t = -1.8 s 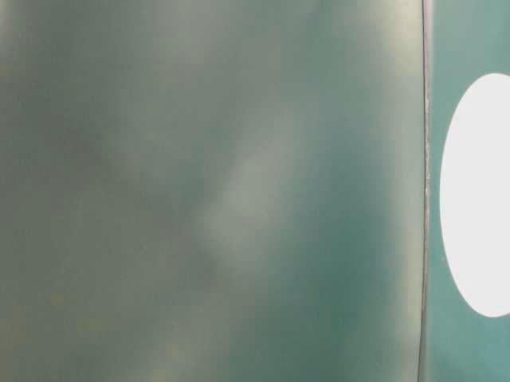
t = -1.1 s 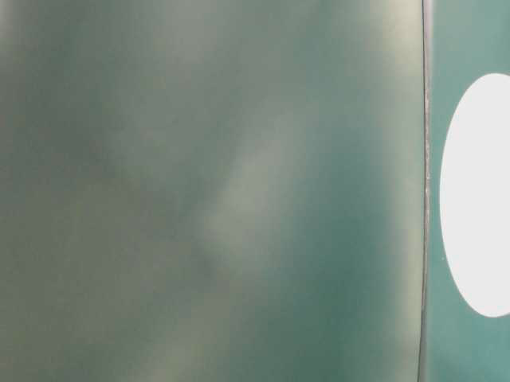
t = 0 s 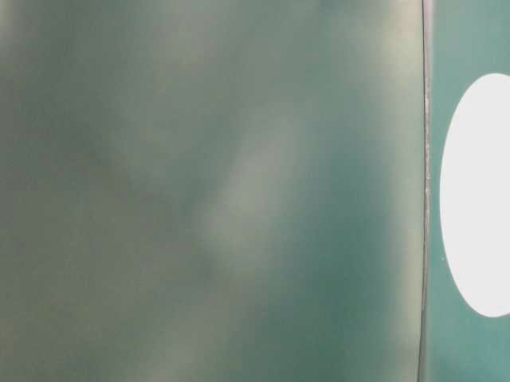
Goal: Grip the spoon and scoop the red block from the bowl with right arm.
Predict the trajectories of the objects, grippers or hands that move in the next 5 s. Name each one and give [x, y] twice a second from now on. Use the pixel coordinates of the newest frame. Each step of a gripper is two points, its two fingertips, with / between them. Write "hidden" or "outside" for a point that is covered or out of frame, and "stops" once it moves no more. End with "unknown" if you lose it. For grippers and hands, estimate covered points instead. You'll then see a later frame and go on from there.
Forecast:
red plastic spoon: hidden hidden [380, 38] [390, 51] [400, 64] [416, 79] [432, 95] [444, 97] [456, 98] [469, 99] [468, 123]
black robot gripper: outside outside outside outside [358, 7]/[352, 16] [369, 35]/[366, 43] [381, 64]/[379, 70] [396, 70]/[395, 75] [412, 75]/[410, 80] [428, 80]/[426, 84] [430, 104]/[427, 107]

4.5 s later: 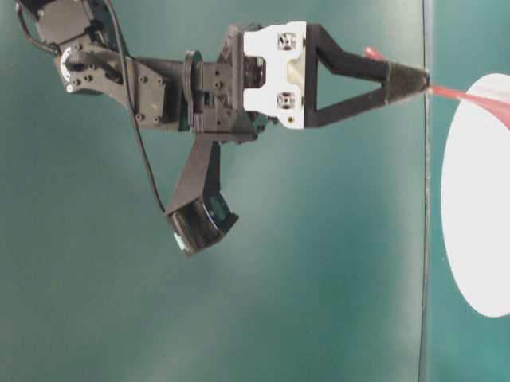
red plastic spoon: [469, 99] [468, 123] [467, 147] [467, 170] [465, 180] [458, 188] [447, 192] [444, 183] [445, 168] [431, 129] [417, 90]
small red-orange block: hidden hidden hidden hidden [508, 266] [508, 273] [498, 281] hidden hidden hidden hidden
black robot gripper: [428, 80]/[426, 84] [430, 104]/[427, 107] [431, 127]/[429, 130] [433, 150]/[431, 152] [430, 158]/[429, 160] [420, 164]/[419, 166] [404, 162]/[403, 164] [399, 151]/[398, 153] [400, 134]/[400, 137] [382, 93]/[381, 97] [364, 52]/[363, 57]

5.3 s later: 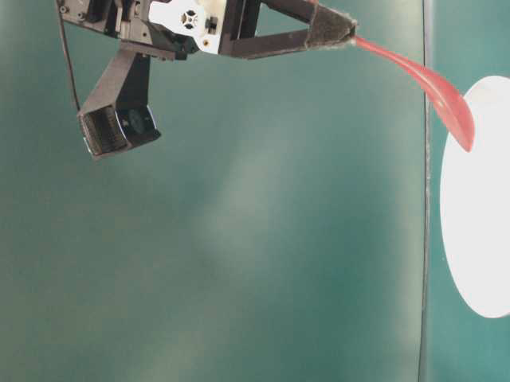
red plastic spoon: [410, 68] [433, 76] [456, 91] [474, 125] [474, 161] [467, 181] [462, 186] [452, 183] [423, 175] [395, 168] [373, 162]
small red-orange block: hidden hidden hidden hidden hidden [506, 267] [500, 270] [486, 270] [447, 257] [408, 243] [377, 232]
black robot gripper: [354, 29]/[353, 34] [381, 42]/[380, 47] [409, 63]/[407, 68] [438, 103]/[437, 106] [440, 137]/[439, 139] [431, 152]/[430, 155] [428, 153]/[426, 156] [422, 147]/[420, 149] [397, 133]/[394, 135] [371, 118]/[368, 121] [351, 107]/[348, 111]

